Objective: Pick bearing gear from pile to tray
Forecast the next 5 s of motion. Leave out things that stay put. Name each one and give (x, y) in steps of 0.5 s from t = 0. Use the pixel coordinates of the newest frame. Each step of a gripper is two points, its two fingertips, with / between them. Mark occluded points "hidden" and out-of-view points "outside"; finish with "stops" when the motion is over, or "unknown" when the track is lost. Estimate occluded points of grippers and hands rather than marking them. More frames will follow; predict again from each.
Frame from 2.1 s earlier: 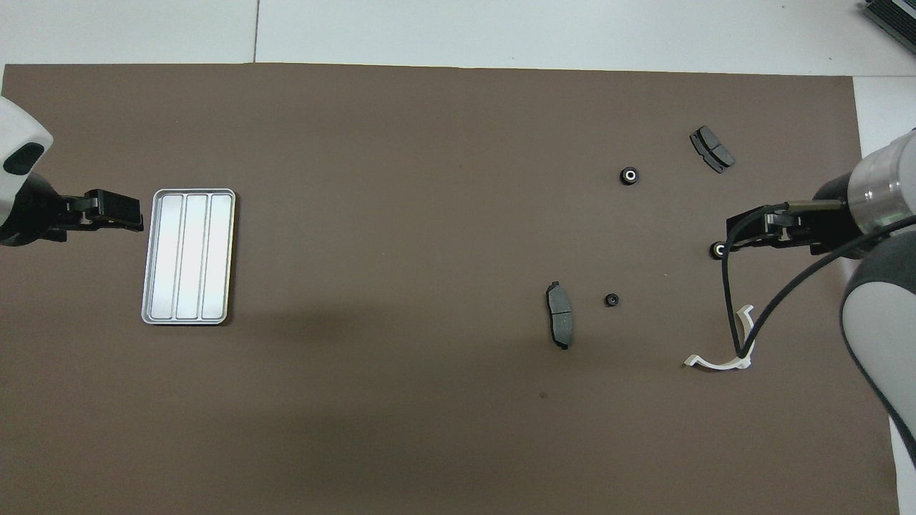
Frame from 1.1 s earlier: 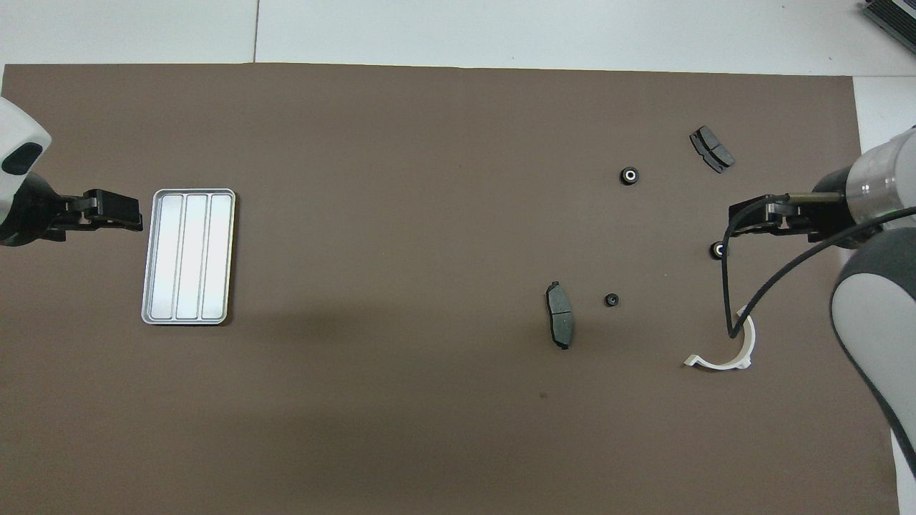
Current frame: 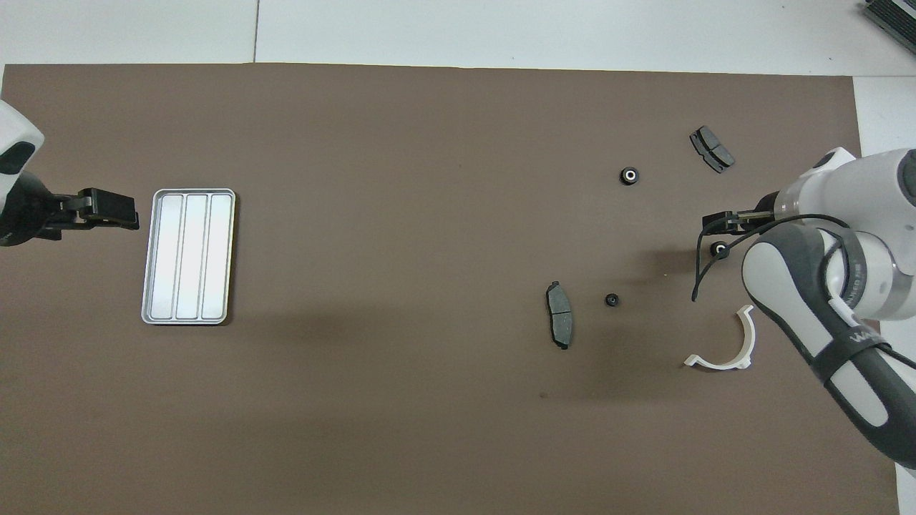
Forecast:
black bearing gear with silver centre: (719, 250) (719, 250) (719, 250) (719, 250) hidden hidden hidden hidden (431, 265) stops
robot's left gripper: (129, 219)/(55, 229) (130, 219)/(55, 229) (129, 219)/(55, 229) (130, 219)/(55, 229) (130, 219)/(56, 229) (130, 219)/(56, 229) (131, 219)/(56, 229) (130, 219)/(56, 229) (145, 208)/(71, 216) (304, 213)/(237, 216) (398, 214)/(340, 217)
robot's right gripper: (758, 228)/(707, 229) (740, 238)/(694, 238) (733, 246)/(698, 246) (724, 247)/(706, 248) (687, 228)/(669, 228) (577, 226)/(559, 223) (476, 234)/(459, 229) (441, 261)/(423, 257) (488, 243)/(440, 229) (600, 248)/(548, 237) (641, 281)/(589, 278)

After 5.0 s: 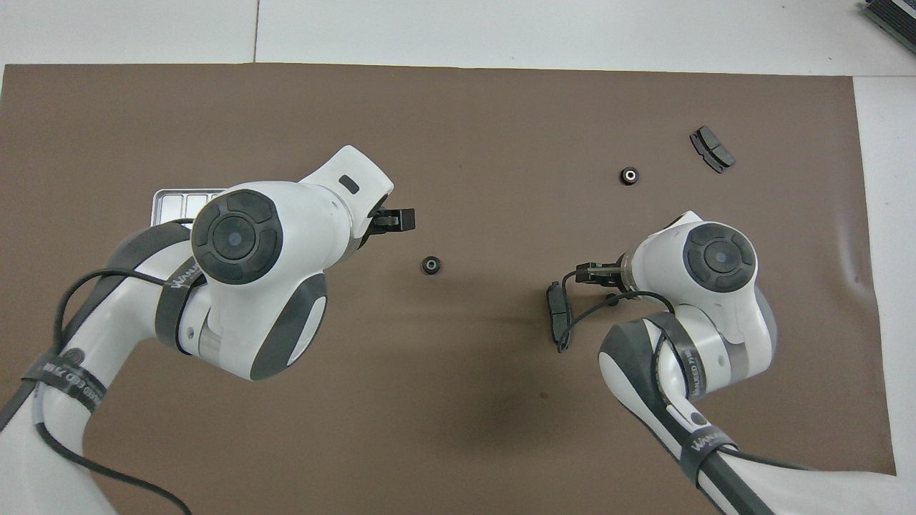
black bearing gear with silver centre: (431, 265) (431, 265) (431, 265) (431, 265) hidden hidden hidden hidden hidden (193, 206) (192, 213)
small black bearing gear: (611, 300) (611, 300) (611, 300) (611, 300) hidden hidden hidden hidden hidden hidden (429, 282)
robot's left gripper: (396, 215)/(337, 218) (446, 211)/(393, 213) (453, 227)/(403, 228) (446, 243)/(401, 241) (444, 253)/(412, 251) (450, 263)/(418, 260) (446, 267)/(422, 264) (442, 269)/(424, 267) (352, 200)/(333, 201) (207, 197)/(187, 195) (200, 214)/(166, 209)
robot's right gripper: (640, 280)/(588, 276) (639, 296)/(596, 292) (632, 301)/(602, 298) (621, 301)/(605, 299) (617, 292)/(605, 290) (584, 269)/(572, 267) (559, 255)/(546, 252) (540, 244)/(527, 241) (492, 242)/(480, 239) (438, 272)/(426, 269) (467, 270)/(431, 260)

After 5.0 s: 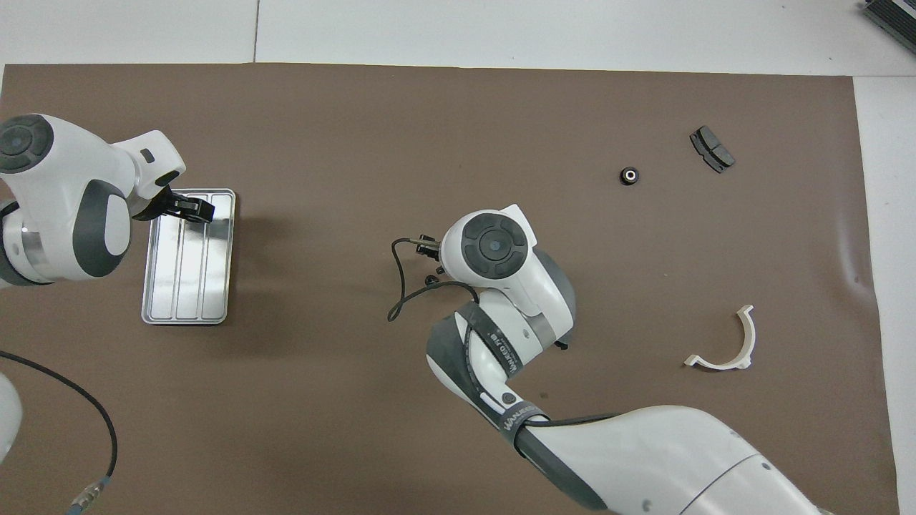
small black bearing gear: (429, 282) (429, 282) hidden hidden hidden hidden hidden hidden hidden (182, 248) hidden
robot's left gripper: (203, 214)/(165, 208) (297, 198)/(246, 197) (429, 226)/(382, 228) (448, 263)/(413, 262) (447, 280)/(419, 278) (443, 283)/(423, 282) (438, 282)/(426, 281) (405, 240)/(392, 241) (262, 198)/(249, 200) (182, 237)/(169, 236) (183, 266)/(155, 258)
robot's right gripper: (473, 266)/(434, 254) (569, 210)/(521, 195) (626, 189)/(579, 181) (645, 175)/(602, 169) (648, 172)/(612, 167) (643, 175)/(614, 170) (631, 172)/(614, 170) (638, 159)/(620, 156) (576, 179)/(556, 176) (471, 237)/(452, 233) (450, 269)/(430, 265)

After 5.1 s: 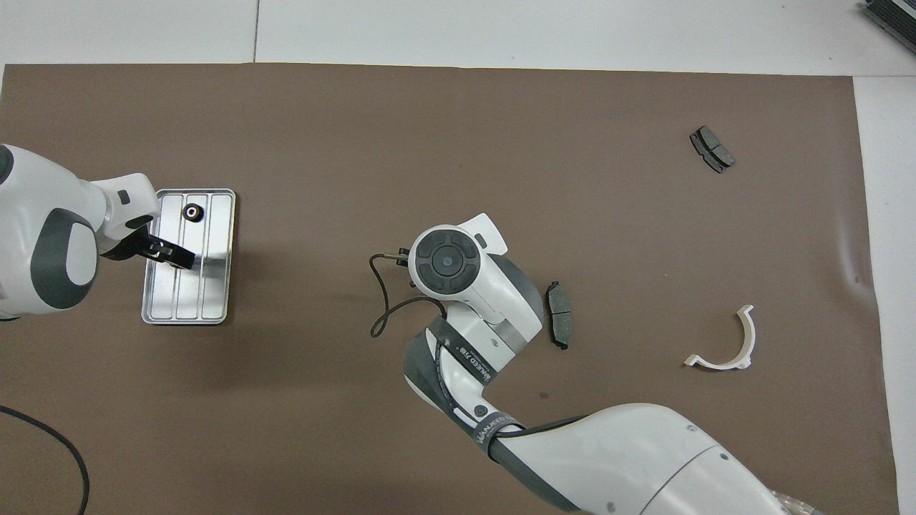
black bearing gear with silver centre: hidden (437, 269) (437, 269) (437, 269) hidden hidden hidden (249, 215) (203, 263) (200, 275) (200, 275)
robot's left gripper: (185, 261)/(147, 249) (288, 203)/(234, 203) (431, 222)/(385, 224) (461, 244)/(422, 243) (454, 260)/(428, 258) (448, 266)/(429, 264) (413, 231)/(394, 231) (259, 207)/(239, 205) (209, 260)/(191, 254) (217, 259)/(168, 241) (172, 240)/(108, 233)
robot's right gripper: (455, 270)/(427, 263) (521, 226)/(470, 211) (648, 208)/(589, 199) (760, 222)/(690, 218) (837, 219)/(756, 219) (833, 254)/(752, 254) (831, 235)/(751, 235) stops

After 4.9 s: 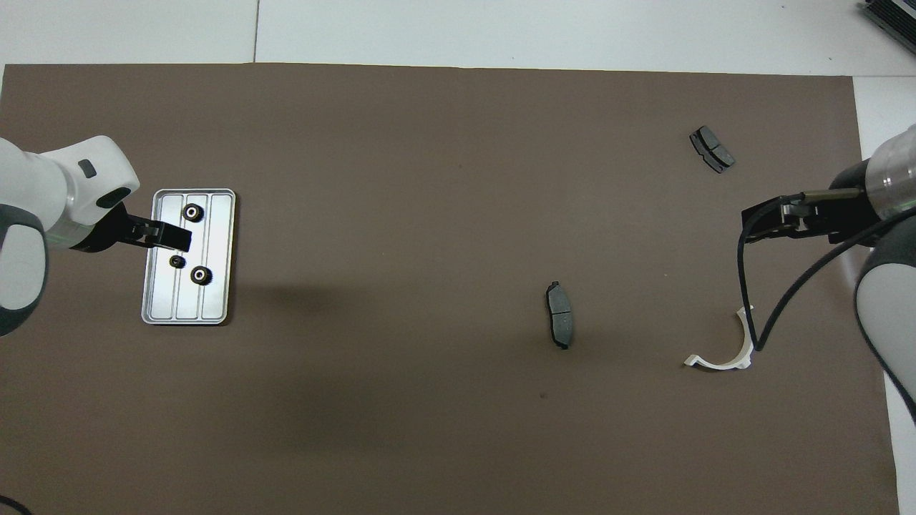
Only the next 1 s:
robot's left gripper: (183, 242)/(122, 233) (122, 242)/(45, 237) (114, 240)/(36, 235)

